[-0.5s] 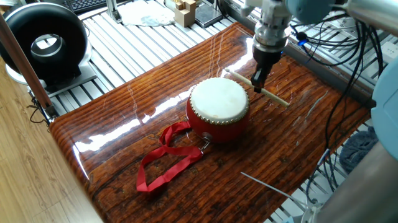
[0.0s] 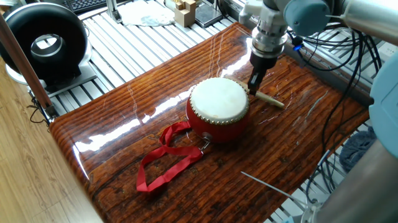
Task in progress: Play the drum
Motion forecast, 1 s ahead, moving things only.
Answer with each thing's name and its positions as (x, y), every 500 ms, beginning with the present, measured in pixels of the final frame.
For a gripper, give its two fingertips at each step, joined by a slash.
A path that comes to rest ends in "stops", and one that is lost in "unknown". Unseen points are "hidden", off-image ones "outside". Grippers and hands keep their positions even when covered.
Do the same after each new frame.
gripper: (251, 96)/(256, 88) (249, 95)/(253, 84) (254, 84)/(254, 84)

